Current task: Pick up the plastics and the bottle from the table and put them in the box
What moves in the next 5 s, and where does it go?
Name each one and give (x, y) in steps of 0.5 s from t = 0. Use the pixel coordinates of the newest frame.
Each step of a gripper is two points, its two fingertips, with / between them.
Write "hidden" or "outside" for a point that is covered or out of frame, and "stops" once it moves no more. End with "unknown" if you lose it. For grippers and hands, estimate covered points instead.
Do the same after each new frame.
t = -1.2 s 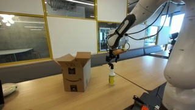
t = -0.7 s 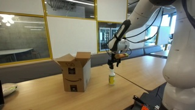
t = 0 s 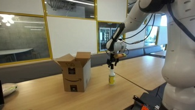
white spray bottle with yellow label: (112, 76) (112, 76) (112, 76) (112, 76) (112, 76) (112, 76) (112, 76) (110, 71) (108, 64) (105, 56) (99, 50)
gripper: (115, 66)/(109, 67) (114, 66)/(109, 67) (115, 66)/(109, 67) (115, 67)/(110, 67) (115, 68)/(110, 69) (115, 68)/(110, 69) (114, 69)/(111, 70) (114, 68)/(112, 69) (112, 61)/(111, 62) (107, 49)/(105, 50) (100, 41)/(98, 42)

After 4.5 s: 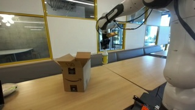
white spray bottle with yellow label: (105, 56) (98, 49) (92, 45) (86, 43) (83, 47) (81, 53) (78, 60) hidden hidden hidden hidden
gripper: (106, 48)/(105, 49) (100, 41)/(98, 42) (92, 36)/(90, 38) (86, 34)/(84, 35) (84, 39)/(82, 40) (84, 46)/(81, 46) (80, 53)/(78, 53) (81, 53)/(76, 55) (82, 50)/(77, 53) (90, 43)/(85, 46) (102, 38)/(97, 41)

